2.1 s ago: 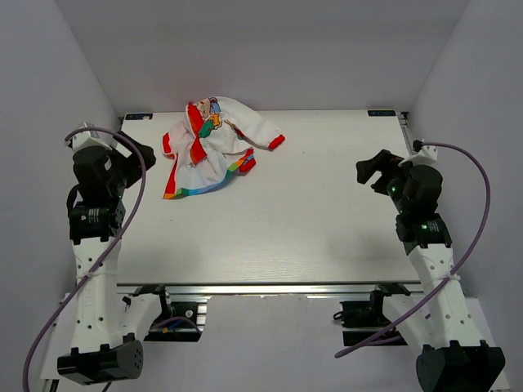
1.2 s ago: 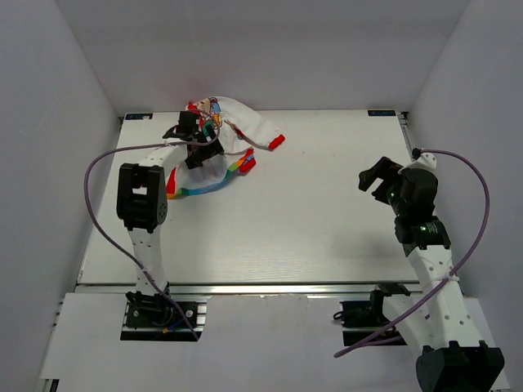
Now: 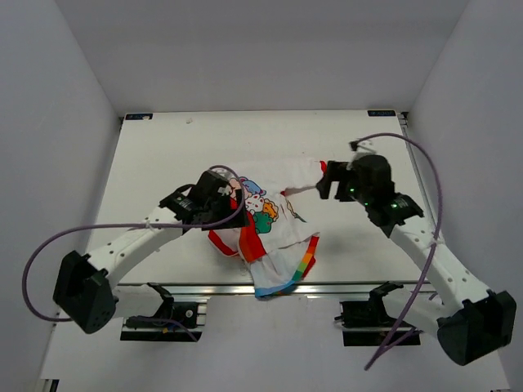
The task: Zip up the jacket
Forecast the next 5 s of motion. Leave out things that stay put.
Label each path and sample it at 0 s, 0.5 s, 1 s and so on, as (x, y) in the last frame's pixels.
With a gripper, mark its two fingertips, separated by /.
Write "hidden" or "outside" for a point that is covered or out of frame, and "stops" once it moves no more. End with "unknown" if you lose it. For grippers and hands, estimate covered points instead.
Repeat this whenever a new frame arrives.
white, red and rainbow jacket: (268, 219) (268, 219) (268, 219) (266, 217) (253, 202) (258, 188) (250, 207) (250, 196) stops
robot's left gripper: (223, 226)/(249, 224) (186, 256)/(209, 242) (203, 238)/(224, 227) (219, 221)/(219, 221) (206, 161)/(206, 161) (195, 147)/(195, 147) (217, 150)/(217, 150) (211, 171)/(234, 161) (154, 217)/(173, 200) (165, 214)/(181, 203) (178, 202)/(178, 202)
robot's right gripper: (318, 185)/(342, 185) (230, 175)/(251, 163) (222, 187)/(236, 173) (235, 174)/(235, 174) (270, 146)/(270, 146) (294, 148)/(294, 148) (287, 148)/(290, 147) (279, 167)/(303, 162) (270, 239)/(292, 232) (270, 234)/(293, 230) (273, 222)/(297, 219)

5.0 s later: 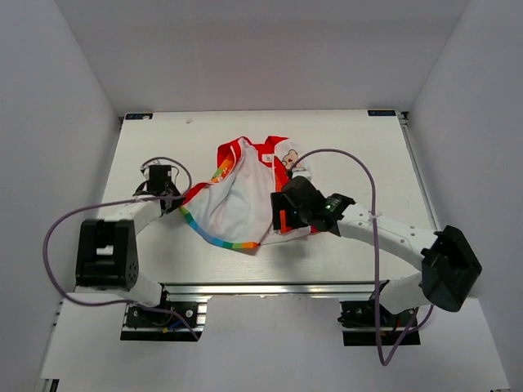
white, red and rainbow jacket: (251, 196) (257, 196) (260, 195) (261, 198) (263, 201) (265, 200) (266, 201) (267, 201) (267, 202) (268, 205) (269, 215)
robot's left gripper: (178, 202)/(178, 202) (220, 193)/(220, 193) (262, 257)/(281, 268) (241, 227)/(266, 229) (241, 226)/(264, 223) (241, 217)/(265, 214) (238, 215)/(261, 211) (233, 217)/(257, 213) (227, 216)/(251, 212) (223, 214)/(248, 210) (223, 221)/(248, 217)
robot's right gripper: (273, 222)/(297, 219) (284, 224)/(308, 222) (303, 226)/(327, 227) (289, 226)/(307, 222) (283, 230)/(293, 227) (287, 219)/(288, 218) (307, 264)/(307, 264) (287, 239)/(297, 236) (288, 236)/(292, 235) (278, 237)/(278, 237) (295, 274)/(295, 274)

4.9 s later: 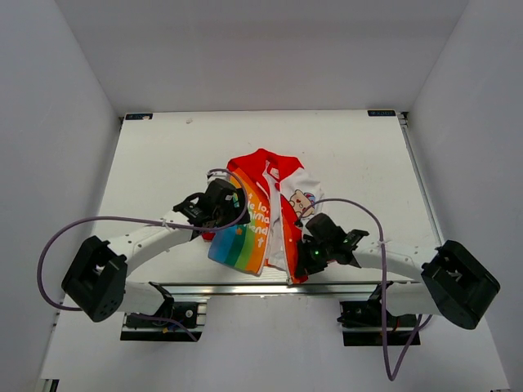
robot's left gripper: (223, 219)/(248, 216) (224, 221)/(249, 218) (224, 224)/(248, 221) (222, 227)/(246, 223) (222, 229)/(246, 226) (224, 230)/(248, 227) (224, 231)/(248, 228) (222, 232)/(246, 229) (226, 240)/(251, 239) (235, 263)/(257, 268) (237, 264)/(255, 269)
robot's right gripper: (295, 275)/(295, 275) (294, 266)/(302, 263) (289, 273)/(305, 268) (287, 273)/(304, 267) (282, 275)/(299, 269) (280, 271)/(299, 265) (285, 274)/(303, 267) (288, 272)/(298, 268) (287, 271)/(287, 271) (293, 263)/(293, 263) (294, 265)/(294, 265)

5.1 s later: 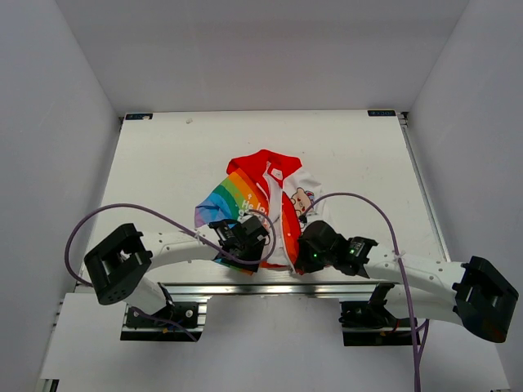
robot's left gripper: (237, 264)/(255, 269) (243, 267)/(252, 269) (246, 269)/(246, 269) (252, 247)/(252, 247) (251, 267)/(251, 267) (244, 274)/(256, 278) (248, 274)/(261, 278) (249, 272)/(265, 276) (256, 276)/(259, 277) (252, 269)/(252, 269) (262, 231)/(262, 231)
robot's right gripper: (295, 266)/(295, 266) (299, 264)/(299, 264) (302, 260)/(302, 260) (292, 248)/(292, 248) (292, 249)/(292, 249) (296, 251)/(296, 251) (298, 253)/(298, 253) (301, 255)/(301, 255) (305, 254)/(305, 254) (299, 248)/(299, 248) (283, 235)/(283, 235)

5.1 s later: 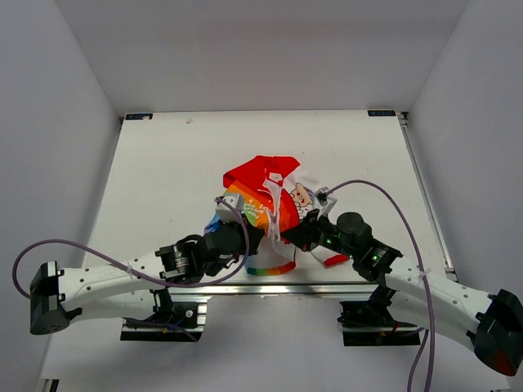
white, red and rainbow jacket: (272, 215) (276, 217) (277, 220) (278, 221) (278, 221) (278, 222) stops
robot's right gripper: (281, 233)/(281, 233) (280, 228)/(280, 228) (280, 225)/(280, 225) (280, 224)/(280, 224) stops

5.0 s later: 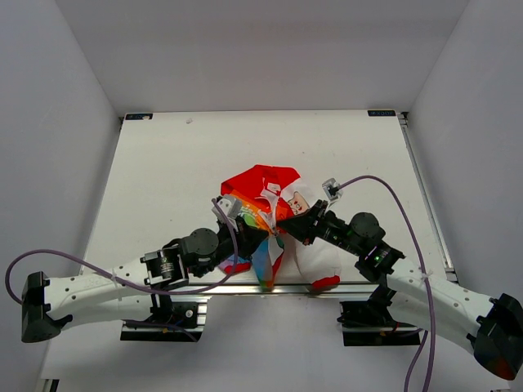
robot's left gripper: (268, 232)/(268, 232) (271, 244)/(271, 244) (264, 246)/(264, 246) (255, 250)/(265, 256) (254, 246)/(266, 252) (259, 244)/(263, 247) (262, 243)/(262, 243) (265, 243)/(265, 243) (269, 249)/(269, 249) (267, 256)/(267, 256) (265, 252)/(265, 252)
robot's right gripper: (277, 222)/(277, 222) (275, 228)/(275, 228) (275, 236)/(275, 236) (269, 242)/(269, 242) (269, 241)/(269, 241) (269, 240)/(269, 240) (269, 237)/(269, 237) (270, 232)/(270, 232) (275, 238)/(275, 238) (271, 243)/(282, 235) (283, 258)/(294, 243)

